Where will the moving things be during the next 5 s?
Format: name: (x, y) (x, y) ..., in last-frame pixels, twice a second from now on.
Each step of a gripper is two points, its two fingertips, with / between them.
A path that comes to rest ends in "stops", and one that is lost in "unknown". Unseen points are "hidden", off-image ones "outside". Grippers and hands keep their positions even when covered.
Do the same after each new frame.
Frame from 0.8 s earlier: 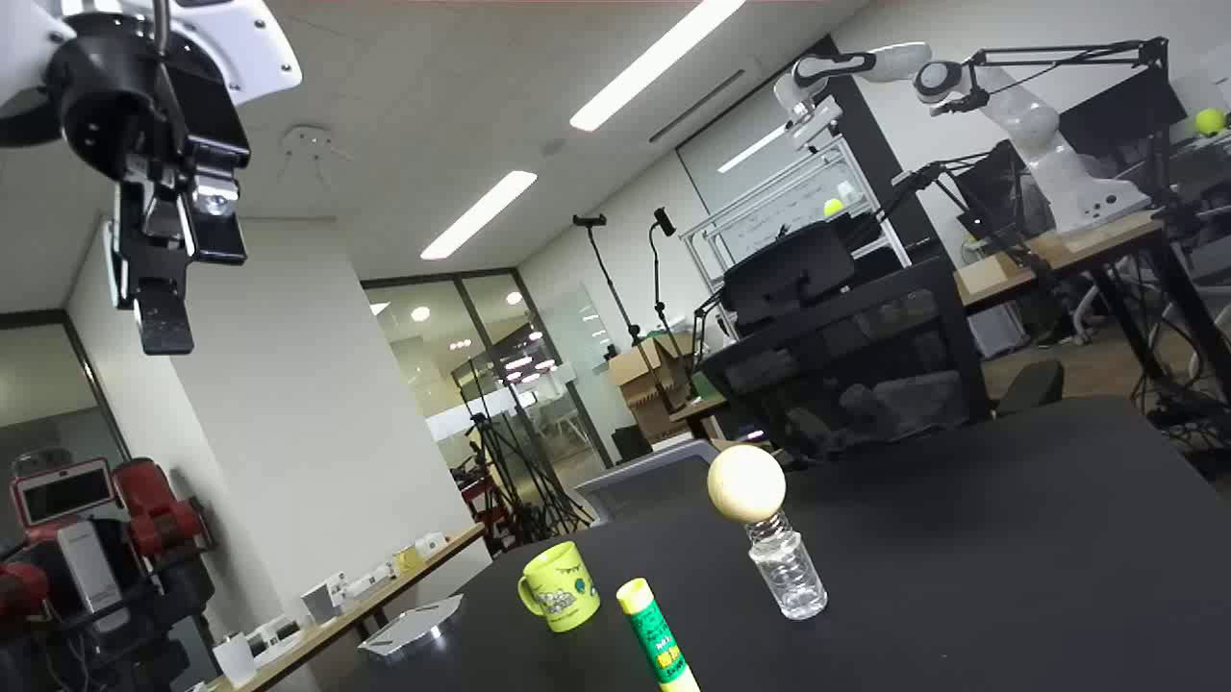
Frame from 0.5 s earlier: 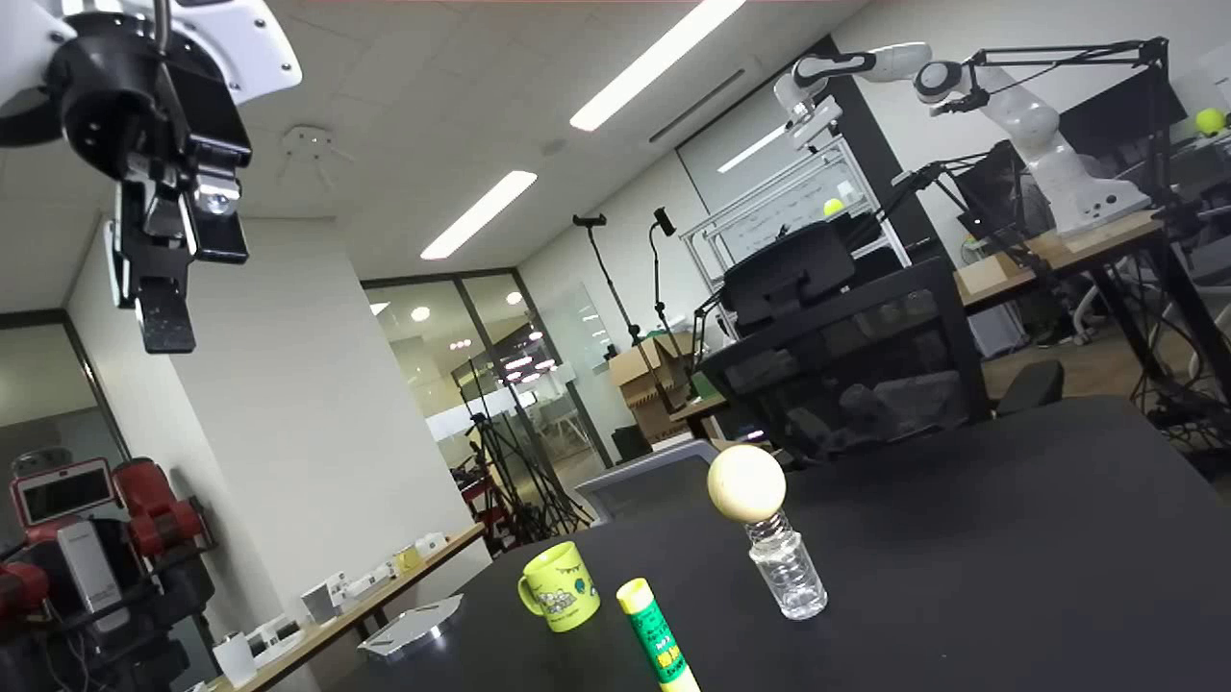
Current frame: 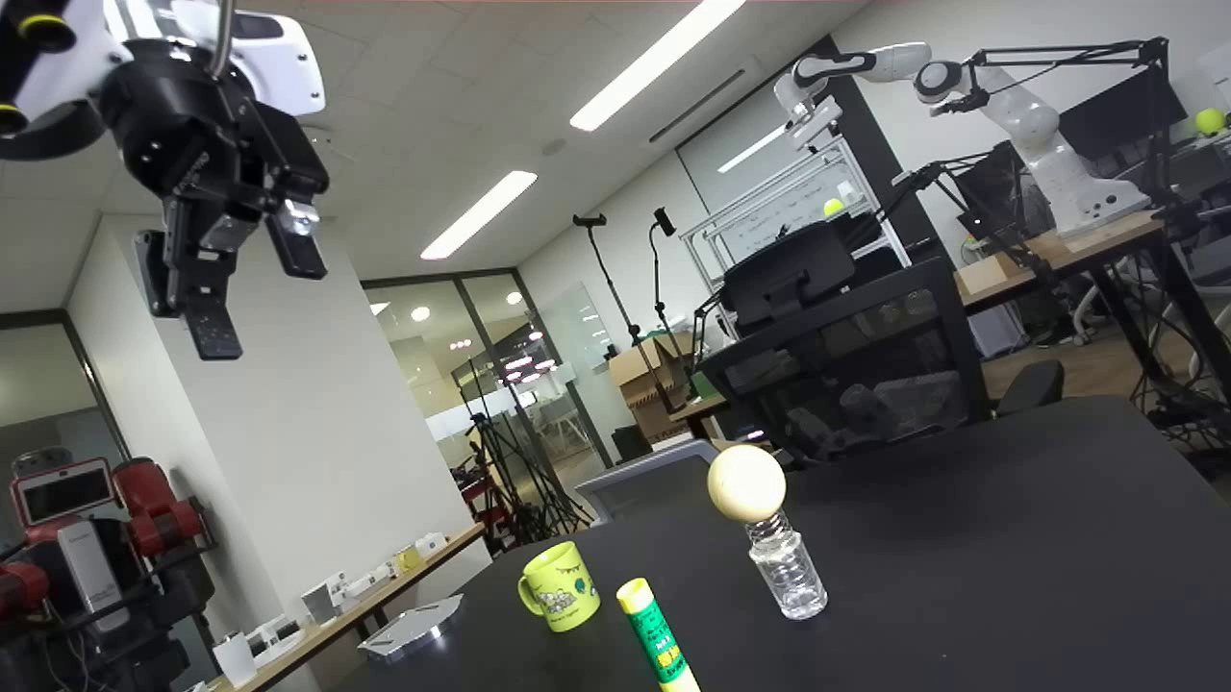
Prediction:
green and yellow glue stick: (660, 642) (660, 642) (660, 642) (660, 642) (660, 642) (660, 642) (658, 643) (658, 640) (610, 613) (531, 561) (536, 525)
gripper: (304, 271)/(225, 350) (481, 348)/(399, 402) (574, 410)/(498, 454) (603, 409)/(531, 451) (649, 503)/(576, 532) (659, 567)/(585, 591) (671, 618)/(609, 633) (667, 634)/(639, 641) (631, 606)/(604, 613) (534, 534)/(506, 545) (515, 522)/(487, 534)

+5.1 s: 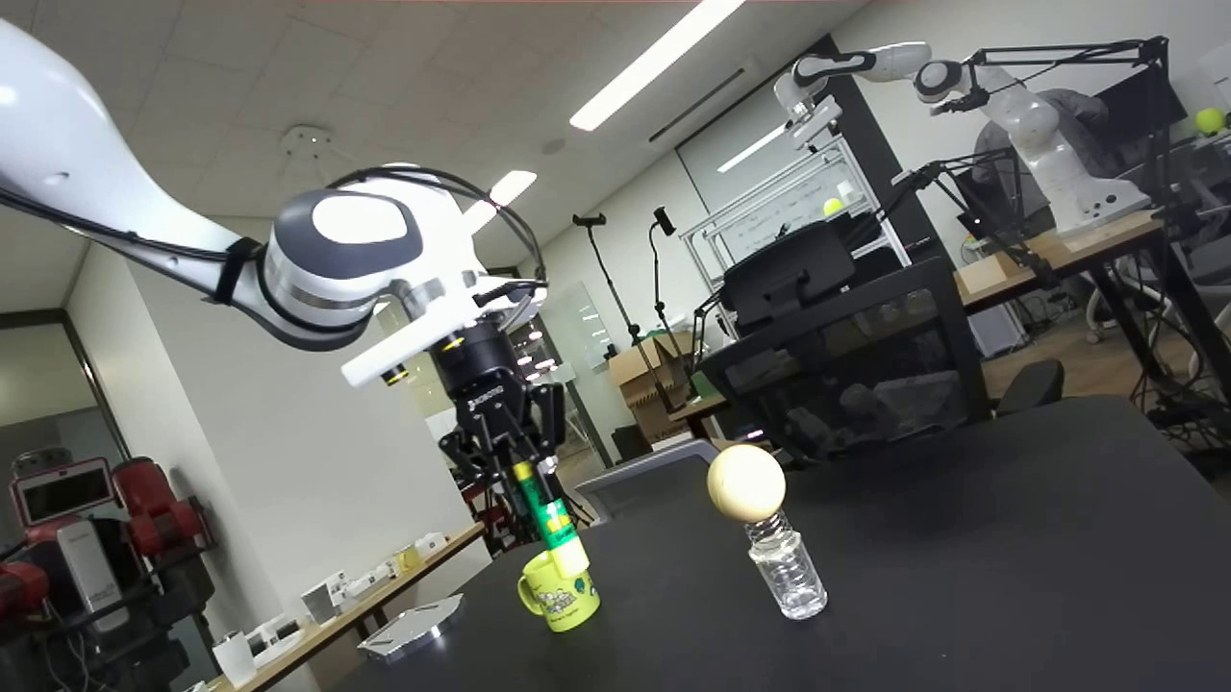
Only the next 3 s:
green and yellow glue stick: (548, 519) (635, 467) (608, 477) (572, 491) (544, 507) (543, 527) (552, 558)
gripper: (553, 501)/(527, 513) (645, 452)/(624, 464) (614, 462)/(596, 472) (570, 480)/(552, 490) (551, 496)/(533, 506) (546, 513)/(528, 523) (558, 545)/(539, 555)

